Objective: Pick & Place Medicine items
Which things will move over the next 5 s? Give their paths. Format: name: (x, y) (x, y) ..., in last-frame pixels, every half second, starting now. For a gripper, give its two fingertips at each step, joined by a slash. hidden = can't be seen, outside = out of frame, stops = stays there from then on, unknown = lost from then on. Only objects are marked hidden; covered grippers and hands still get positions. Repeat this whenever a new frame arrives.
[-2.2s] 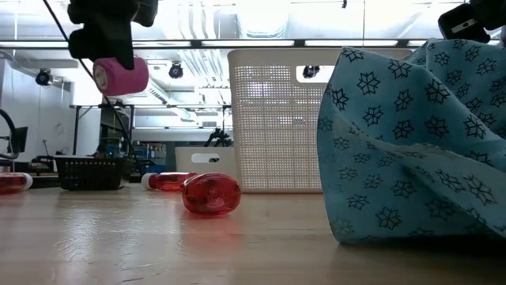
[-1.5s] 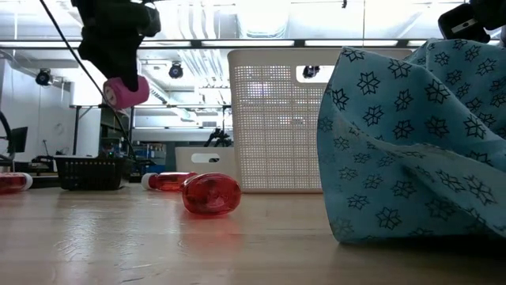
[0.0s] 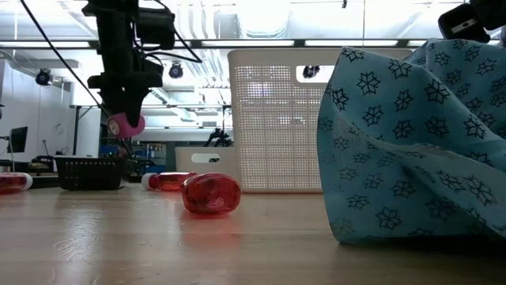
pink bandage roll: (126, 125) (122, 136) (115, 144) (105, 147) (105, 148) (104, 149) (101, 154) (102, 154) (104, 154) (99, 156) (96, 157)
robot's left gripper: (124, 124)/(134, 127) (119, 135)/(130, 138) (113, 143)/(121, 145) (103, 149)/(109, 148) (99, 143)/(102, 145) (103, 144)/(106, 149) (101, 152)/(105, 157) (102, 152)/(106, 157) (103, 151)/(109, 156) (107, 143)/(113, 148) (103, 143)/(108, 148)

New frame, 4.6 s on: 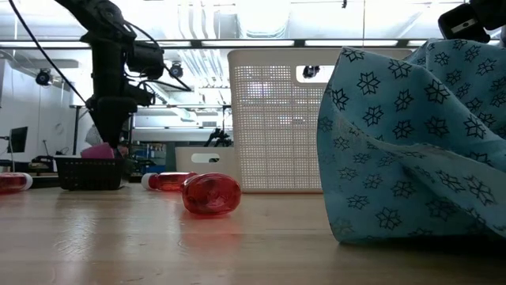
robot's left gripper: (107, 143)/(112, 148) (103, 143)/(108, 148) (107, 144)/(113, 148) (136, 116)/(141, 116) (156, 94)/(158, 97) (176, 104)/(175, 107) (204, 93)/(186, 98) (206, 66)/(175, 72) (203, 59)/(167, 65) (230, 103)/(190, 121) (224, 155)/(181, 179)

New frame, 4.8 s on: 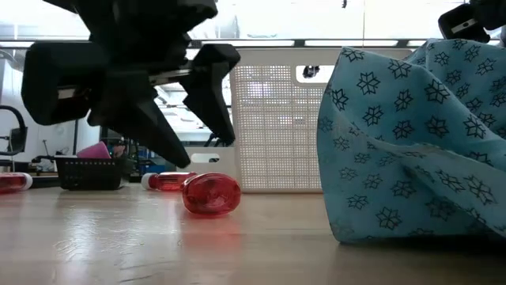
red bottle with white cap: (211, 194) (207, 193) (203, 192) (202, 191) (202, 191) (202, 191) (185, 191) (181, 191) (174, 191) (167, 191) (148, 176)
robot's left gripper: (234, 141)/(189, 165) (223, 166)/(187, 188) (225, 180)/(193, 198) (227, 134)/(225, 134) (245, 128)/(259, 119) (245, 165)/(260, 166) (238, 197)/(253, 203) (231, 200)/(243, 205) (216, 206)/(228, 210) (210, 203)/(218, 205) (199, 195)/(205, 196)

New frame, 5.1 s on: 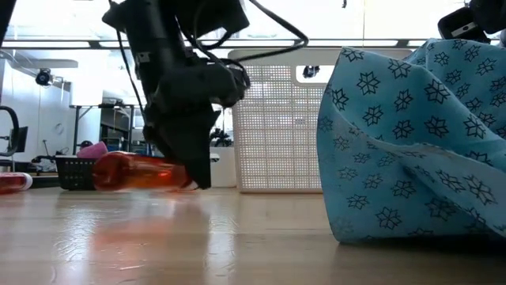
red bottle with white cap: (143, 173) (150, 120) (159, 93) (174, 107) (186, 116) (195, 129) (199, 146) (198, 150) hidden hidden hidden
robot's left gripper: (200, 188)/(207, 188) (202, 138)/(207, 137) (187, 87)/(192, 87) (192, 104)/(199, 104) (195, 107)/(202, 107) (203, 127)/(210, 128) (207, 144)/(214, 145) (203, 149)/(210, 151) (201, 163)/(209, 165) (199, 163)/(210, 165) (200, 153)/(212, 154)

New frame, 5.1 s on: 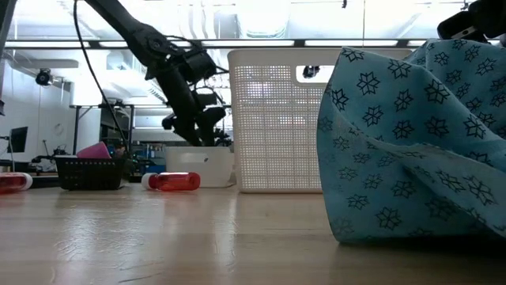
robot's left gripper: (201, 148)/(213, 149) (199, 114)/(207, 114) (160, 121)/(159, 121) (152, 136)/(142, 139) (154, 151)/(143, 155) (150, 174)/(139, 180) (156, 177)/(145, 182) (155, 189)/(144, 194) (155, 189)/(144, 193) stops

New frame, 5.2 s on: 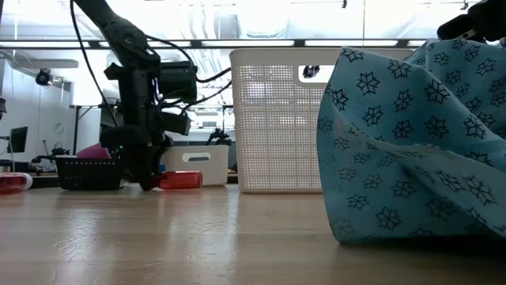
red bottle with white cap: (175, 180) (179, 166) (192, 138) (206, 109) (201, 115) (199, 140) hidden hidden hidden hidden hidden
robot's left gripper: (152, 189)/(146, 191) (156, 181)/(150, 182) (172, 146)/(168, 147) (188, 118)/(190, 120) (181, 124)/(184, 125) (182, 148)/(185, 151) (176, 163)/(180, 165) (176, 163)/(181, 166) (176, 162)/(182, 166) (185, 145)/(190, 147) (179, 119)/(185, 120)

